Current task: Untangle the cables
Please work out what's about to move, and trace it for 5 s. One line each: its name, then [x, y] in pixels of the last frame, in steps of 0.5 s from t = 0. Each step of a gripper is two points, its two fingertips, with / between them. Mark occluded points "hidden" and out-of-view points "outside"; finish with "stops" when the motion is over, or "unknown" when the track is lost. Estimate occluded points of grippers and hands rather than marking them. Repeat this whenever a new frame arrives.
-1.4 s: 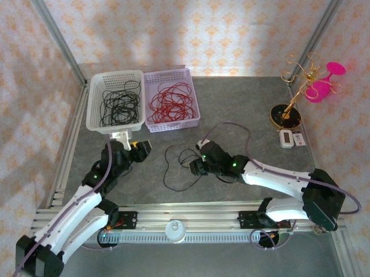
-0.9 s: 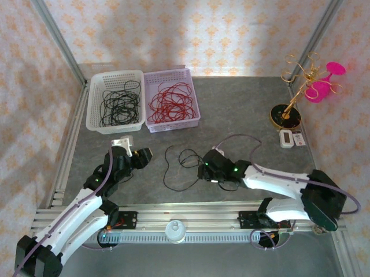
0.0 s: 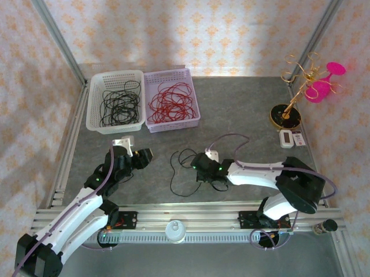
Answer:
long black cable: [186, 175] [189, 158] [192, 141] [187, 127] [169, 117] [152, 110] [142, 104] [132, 99] [115, 89] [102, 86] [101, 88]
looped black cable: [190, 159] [194, 155] [197, 151] stops
robot's left gripper: [140, 152]/[150, 150] [148, 144]/[158, 145] [167, 133]/[174, 139] [187, 137]/[194, 145] [187, 134]/[187, 134] [179, 115]/[179, 116] [174, 108]/[174, 108] [172, 103]/[172, 103] [150, 87]/[150, 87] [113, 77]/[113, 77] [114, 91]/[114, 91]
robot's right gripper: [204, 173]/[204, 173] [208, 140]/[208, 140] [204, 125]/[204, 125] [191, 111]/[191, 111] [188, 111]/[197, 108] [191, 132]/[198, 126] [164, 145]/[168, 135] [154, 139]/[156, 135] [155, 140]/[158, 137] [167, 140]/[175, 136] [175, 123]/[184, 121]

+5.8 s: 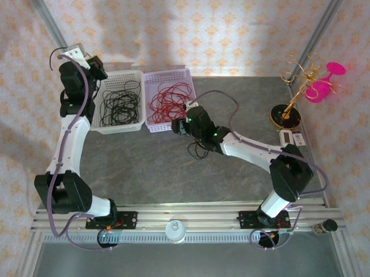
long black cable: [83, 68] [106, 84] [121, 101] [121, 104] stops
looped black cable: [199, 148] [199, 148] [199, 148] [199, 148] [199, 148] [199, 148] [200, 148] [200, 142] [199, 132] [196, 128] [192, 124]
robot's left gripper: [95, 57]/[95, 57] [116, 71]/[116, 71] [134, 92]/[135, 92] [128, 96]/[136, 92] [126, 100]/[137, 96] [141, 128]/[152, 126] [150, 146]/[160, 145] [158, 144]/[168, 144] [181, 139]/[188, 141] [186, 135]/[186, 135] [169, 126]/[169, 126]
robot's right gripper: [174, 122]/[184, 120] [171, 122]/[180, 120] [170, 125]/[180, 123] [172, 125]/[182, 124] [193, 136]/[203, 135] [213, 142]/[222, 143] [208, 143]/[211, 143] [211, 131]/[211, 131] [208, 123]/[208, 123] [207, 121]/[208, 121] [224, 123]/[228, 122]

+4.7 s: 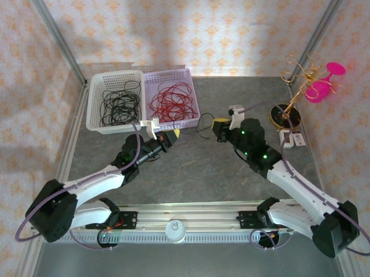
looped black cable: [195, 125] [190, 123] [184, 120] [180, 117] [181, 116] [182, 114] [157, 97] [126, 76] [113, 70] [112, 77] [116, 94]
robot's left gripper: [178, 130]/[178, 130] [167, 123]/[168, 123] [168, 124]/[168, 124] [167, 124]/[167, 124] [158, 131]/[158, 131] [144, 129]/[144, 129] [138, 109]/[138, 109] [113, 72]/[113, 72] [95, 56]/[96, 56] [94, 63]/[94, 63] [108, 92]/[109, 92]
robot's right gripper: [214, 121]/[216, 121] [215, 127]/[223, 125] [193, 124]/[199, 124] [189, 125]/[190, 126] [205, 117]/[205, 117] [237, 98]/[237, 98] [231, 126]/[232, 126] [231, 127]/[238, 130] [231, 127]/[238, 130] [231, 129]/[239, 132] [245, 129]/[255, 132]

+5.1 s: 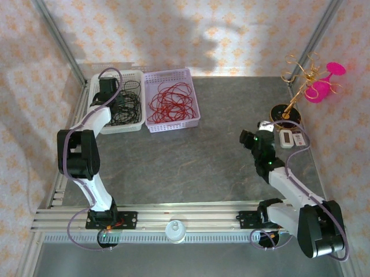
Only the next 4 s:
looped black cable: [117, 98] [120, 106] stops
robot's left gripper: [106, 95]/[114, 94] [103, 94]/[119, 90] [113, 128]/[127, 125] [105, 135]/[123, 130] [106, 134]/[126, 130] [110, 129]/[130, 128] [105, 128]/[125, 125] stops
robot's right gripper: [246, 131]/[259, 134] [257, 131]/[272, 135] [256, 131]/[271, 134] [251, 124]/[270, 128] stops

